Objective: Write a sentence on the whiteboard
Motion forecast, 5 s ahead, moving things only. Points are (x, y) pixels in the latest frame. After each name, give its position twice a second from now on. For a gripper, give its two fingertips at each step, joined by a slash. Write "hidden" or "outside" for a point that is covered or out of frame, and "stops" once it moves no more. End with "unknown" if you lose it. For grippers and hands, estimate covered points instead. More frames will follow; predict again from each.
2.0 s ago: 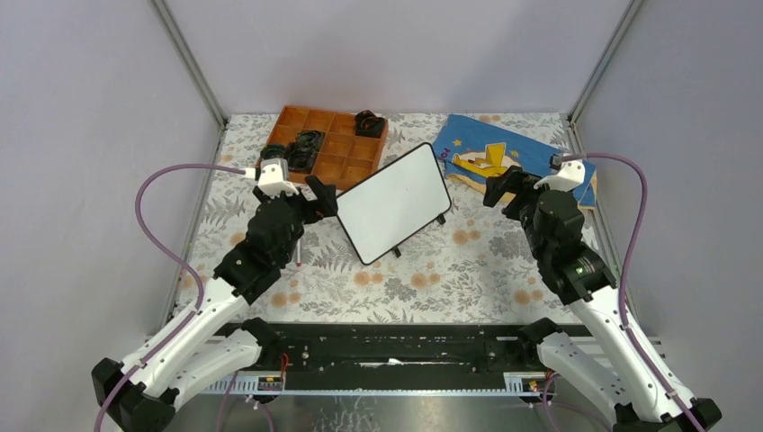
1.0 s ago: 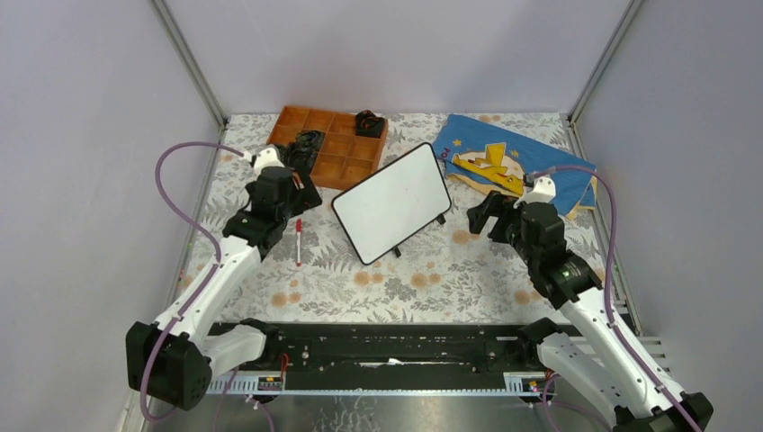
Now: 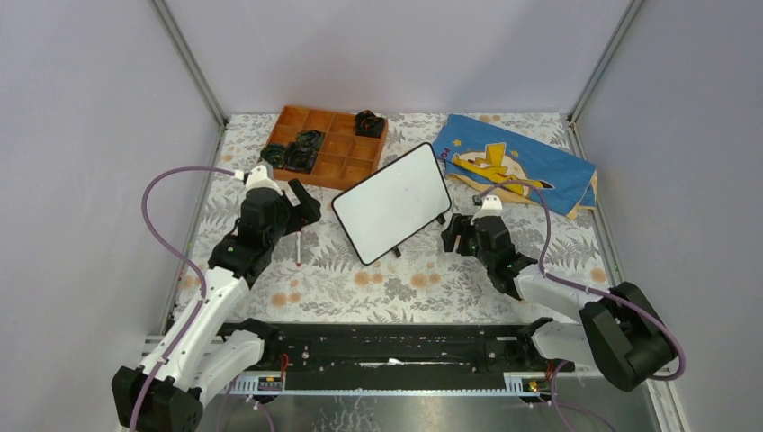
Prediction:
robot's left gripper: (290, 214)/(318, 203) (288, 215)/(316, 205) (289, 217)/(318, 208) (289, 217)/(318, 208) (292, 217)/(320, 208) (299, 216)/(327, 208) (313, 221)/(333, 210) (327, 229)/(331, 227) (344, 235)/(345, 234) (347, 234)/(347, 234) (353, 235)/(353, 235)
robot's right gripper: (442, 233)/(465, 233) (435, 223)/(454, 221) (434, 223)/(450, 221) (435, 222)/(447, 220) (439, 222)/(444, 221) (439, 231)/(444, 230) stops

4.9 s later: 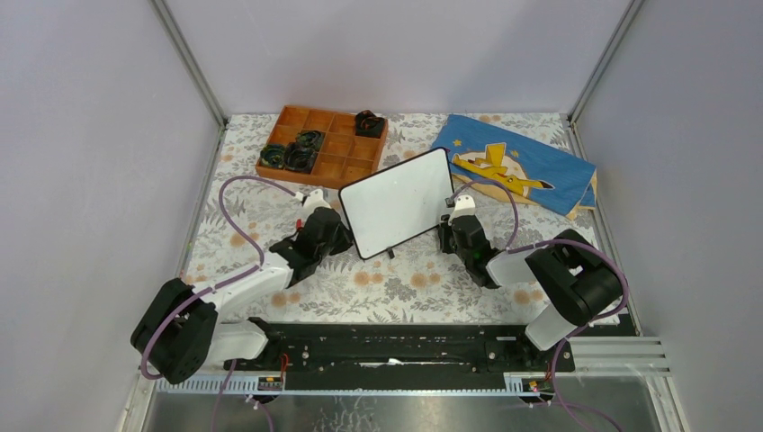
black-framed whiteboard: (396, 204) (399, 202) (405, 200) (414, 195) (421, 188) stops
robot's left gripper: (353, 235)/(353, 235) (354, 236)/(354, 236) (333, 234)/(348, 227) (315, 233)/(332, 225) (303, 236)/(321, 226) (301, 236)/(320, 226) (290, 231)/(320, 218) (284, 228)/(313, 216) (289, 241)/(316, 229) (288, 251)/(312, 240) (300, 249)/(316, 241)
robot's right gripper: (439, 231)/(444, 231) (440, 232)/(444, 231) (442, 233)/(446, 232) (450, 233)/(455, 233) (452, 229)/(456, 230) (448, 232)/(468, 235) (453, 233)/(477, 236) (443, 223)/(466, 221) (434, 229)/(456, 223) stops

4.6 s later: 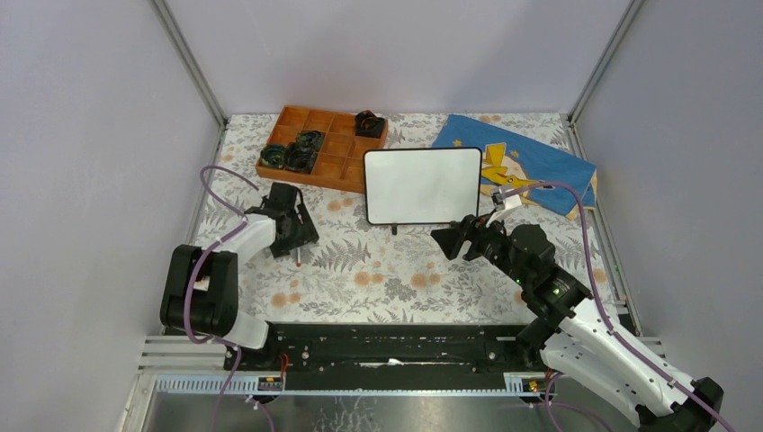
white marker pen: (298, 245) (302, 243) (305, 242) (303, 243) (303, 243) (302, 240) (309, 229) (341, 224) (345, 226) (343, 232) (343, 237)
red marker cap: (299, 226) hidden hidden hidden hidden hidden hidden (343, 197) (338, 199) (335, 205) (337, 210)
robot's left gripper: (290, 251)/(313, 240) (302, 248)/(317, 241) (295, 237)/(306, 232) (297, 235)/(307, 231) (297, 233)/(303, 231) (299, 232)/(299, 232) (310, 209)/(310, 209) (348, 209)/(348, 209) (346, 211)/(346, 211) (344, 218)/(344, 218) (344, 222)/(344, 222)
robot's right gripper: (432, 232)/(453, 225) (433, 231)/(453, 225) (433, 231)/(453, 225) (434, 230)/(455, 224) (434, 230)/(456, 224) (434, 231)/(456, 224) (431, 233)/(451, 226) (388, 246)/(408, 234) (356, 237)/(374, 224) (336, 237)/(347, 226) (334, 240)/(337, 236)

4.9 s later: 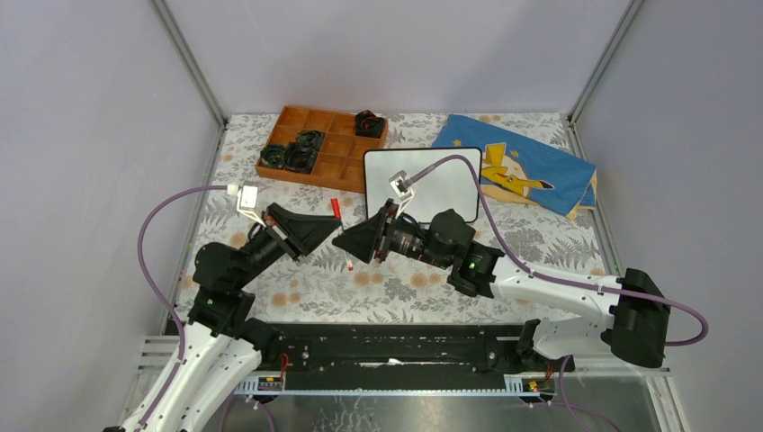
white marker pen: (342, 236) (347, 241) (351, 246) (352, 249) (354, 250) (367, 252) (395, 255) (418, 259) (438, 261) stops
robot's left gripper: (344, 221)/(344, 221) (343, 219)/(348, 231) (350, 217)/(351, 228) (355, 224)/(355, 233) (355, 227)/(355, 227) (352, 215)/(352, 215) (347, 204)/(347, 204) (342, 249)/(343, 249) (346, 263)/(346, 263) (346, 262)/(351, 261) (347, 261)/(352, 260)
robot's right gripper: (333, 240)/(339, 234) (340, 243)/(340, 243) (345, 251)/(345, 251) (344, 253)/(344, 252) (344, 254)/(344, 253) (356, 263)/(356, 263) (387, 257)/(387, 257) (433, 258)/(433, 258) stops

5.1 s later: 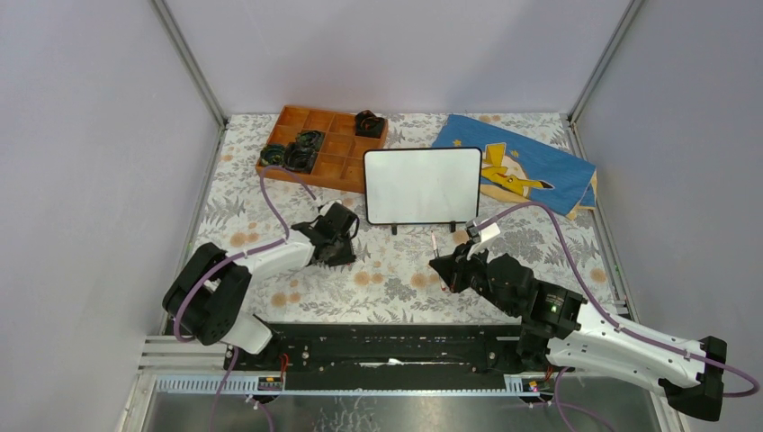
white marker pen: (438, 261) (423, 263) (408, 265) (391, 269) (383, 273) (385, 264) (379, 221) (369, 204) (363, 190) (372, 191) (374, 191)
robot's left gripper: (346, 261)/(352, 260) (346, 229)/(361, 226) (376, 230)/(384, 240) (381, 246)/(381, 261) (381, 254)/(381, 260) (381, 254)/(381, 254) (359, 196)/(359, 196) (348, 182)/(348, 182) (341, 178)/(341, 178) (352, 180)/(352, 180) (354, 180)/(354, 180)
robot's right gripper: (433, 260)/(433, 260) (427, 264)/(427, 264) (401, 266)/(401, 266) (382, 269)/(382, 269) (376, 276)/(376, 276) (374, 282)/(379, 268) (384, 237)/(393, 215) (371, 207)/(378, 193) (369, 202)/(374, 193) (363, 197)/(369, 191) (365, 192)/(371, 187)

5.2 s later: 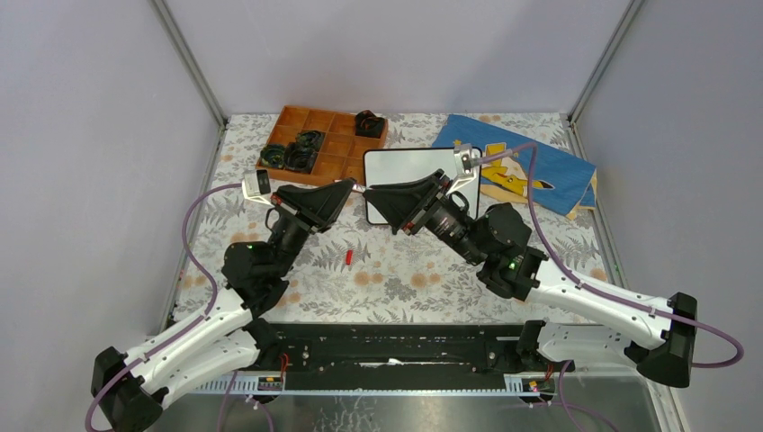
white marker pen: (374, 191) (374, 191) (380, 191) (396, 192) (426, 196) (438, 211) (436, 220) (454, 220) (473, 222) (480, 222) (482, 222)
robot's left gripper: (354, 180)/(354, 180) (354, 180)/(354, 180) (355, 181)/(355, 181) (360, 182)/(353, 182) (336, 174)/(354, 177) (344, 183)/(370, 184) (348, 175)/(370, 176) (373, 212)/(392, 214) (388, 229)/(403, 229) stops
robot's right gripper: (366, 190)/(370, 186) (368, 188)/(369, 187) (367, 189)/(370, 186) (369, 188)/(370, 187) (424, 184)/(426, 183) (437, 202)/(440, 202) (427, 212)/(429, 211) (442, 214)/(445, 213) (469, 215)/(472, 215) (476, 215)/(478, 215) (477, 215)/(480, 214)

